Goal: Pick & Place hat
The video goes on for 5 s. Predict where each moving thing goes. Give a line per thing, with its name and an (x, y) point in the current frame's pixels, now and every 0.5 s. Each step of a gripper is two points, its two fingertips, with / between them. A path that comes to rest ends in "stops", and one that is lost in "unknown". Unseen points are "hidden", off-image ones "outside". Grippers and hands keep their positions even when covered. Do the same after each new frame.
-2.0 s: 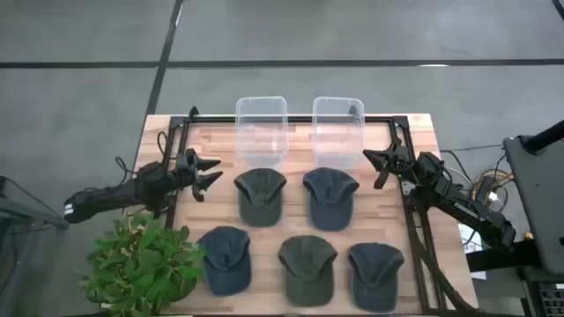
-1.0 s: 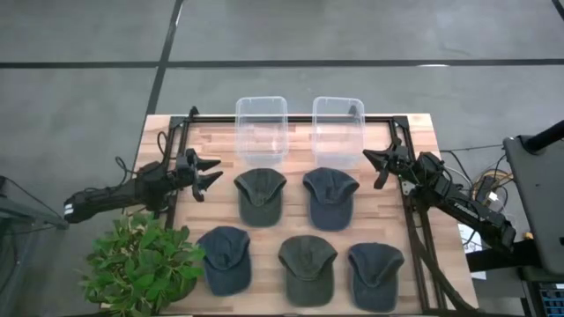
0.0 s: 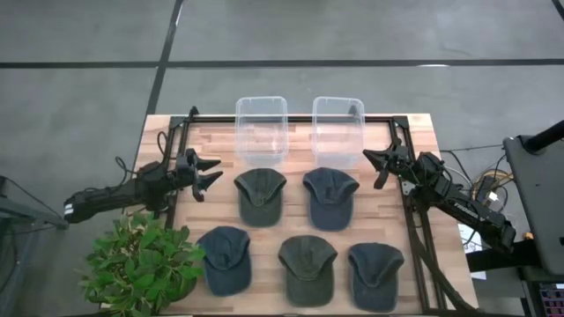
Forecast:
robot's right gripper: (363, 152)/(363, 152) (363, 151)/(363, 151) (363, 153)/(363, 153) (386, 160)/(386, 160) (388, 174)/(388, 174) (385, 183)/(385, 183) (370, 191)/(370, 191) (368, 212)/(368, 212) (366, 208)/(366, 208) (359, 213)/(361, 211) (352, 211)/(363, 205)

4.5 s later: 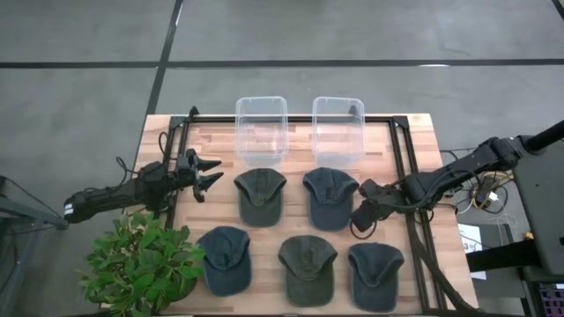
blue baseball cap: (330, 197) (330, 197) (330, 197) (331, 197) (331, 197) (323, 205) (316, 200) (320, 162) (313, 132) (291, 120) (283, 111)
robot's left gripper: (222, 165)/(225, 174) (222, 165)/(225, 174) (222, 165)/(225, 174) (222, 165)/(225, 174) (222, 165)/(225, 174) (222, 165)/(225, 174) (222, 166)/(224, 173) (221, 162)/(221, 166) (220, 146)/(221, 151) (240, 134)/(244, 142) (256, 131)/(260, 140)
robot's right gripper: (359, 213)/(361, 211) (352, 211)/(363, 205) (347, 209)/(359, 204) (348, 208)/(356, 205) (346, 207)/(349, 207) (341, 210)/(341, 210) (338, 202)/(338, 202) (343, 164)/(343, 164) (337, 146)/(337, 146) (319, 134)/(319, 133) (315, 126)/(315, 126)

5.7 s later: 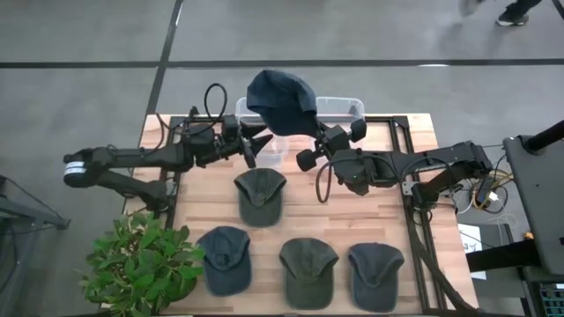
blue baseball cap: (283, 103) (282, 104) (275, 110) (272, 110) (263, 112) (254, 114) (240, 119) (234, 116) (254, 94) (251, 76) (247, 69)
robot's left gripper: (267, 125)/(272, 133) (269, 121)/(275, 129) (271, 120)/(275, 126) (273, 124)/(273, 124) (262, 110)/(262, 110) (260, 113)/(260, 113) (248, 133)/(248, 133) (238, 132)/(238, 132) (262, 110)/(262, 110) (251, 97)/(251, 97) (245, 82)/(245, 82)
robot's right gripper: (316, 121)/(316, 121) (315, 123)/(315, 122) (309, 127)/(309, 127) (305, 130)/(306, 129) (311, 134)/(319, 126) (325, 140)/(333, 132) (329, 142)/(336, 134) (337, 146)/(344, 139) (341, 150)/(347, 143) (344, 151)/(349, 144) (340, 154)/(344, 147)

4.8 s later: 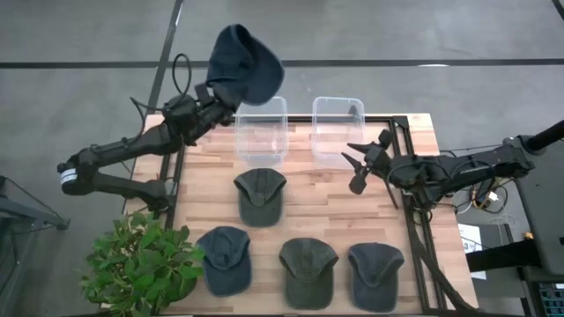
blue baseball cap: (245, 67) (249, 71) (267, 108) (266, 106) (264, 115) (264, 123) (264, 128) (266, 129) stops
robot's left gripper: (246, 86)/(246, 86) (250, 92)/(250, 92) (261, 124)/(261, 124) (254, 119)/(254, 119) (247, 125)/(247, 125) (251, 131)/(251, 131) (249, 139)/(250, 139) (252, 137)/(254, 137) stops

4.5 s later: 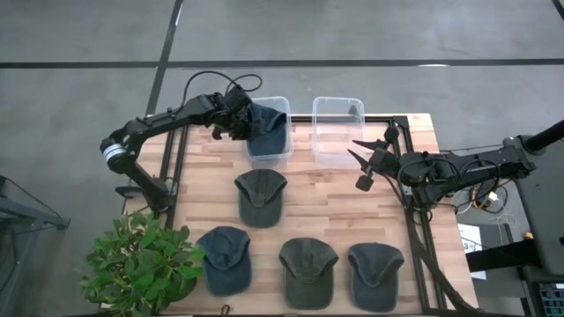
robot's left gripper: (252, 137)/(254, 137) (254, 137)/(257, 136) (249, 136)/(257, 136) (257, 151)/(264, 150) (232, 197)/(241, 198) (218, 227)/(226, 232) (202, 248)/(212, 249) (199, 261)/(210, 260) (202, 264)/(213, 263) (200, 265)/(210, 264) (205, 266)/(213, 265)

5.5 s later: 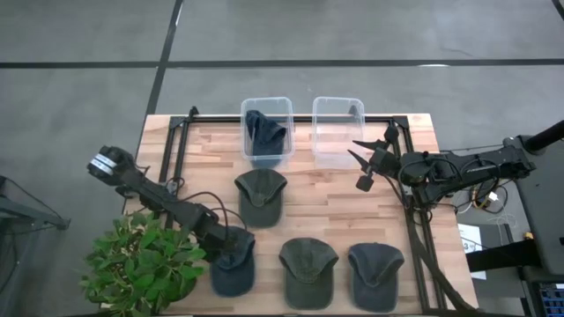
blue baseball cap: (231, 260) (236, 259) (248, 233) (260, 208) (272, 168) (280, 145) (279, 141) (264, 145) (214, 169) (215, 157) (248, 124)
robot's left gripper: (213, 262)/(213, 262) (216, 258)/(216, 258) (214, 252)/(215, 252) (237, 219)/(237, 219) (255, 171)/(255, 171) (259, 153)/(259, 153) (259, 147)/(259, 147) (251, 149)/(251, 149) (219, 158)/(219, 159) (210, 161)/(210, 162) (246, 126)/(246, 126)
robot's right gripper: (348, 150)/(352, 142) (348, 150)/(352, 142) (348, 150)/(352, 142) (348, 150)/(352, 142) (348, 150)/(352, 142) (348, 150)/(352, 142) (341, 168)/(342, 160) (336, 175)/(336, 167) (335, 183)/(334, 176) stops

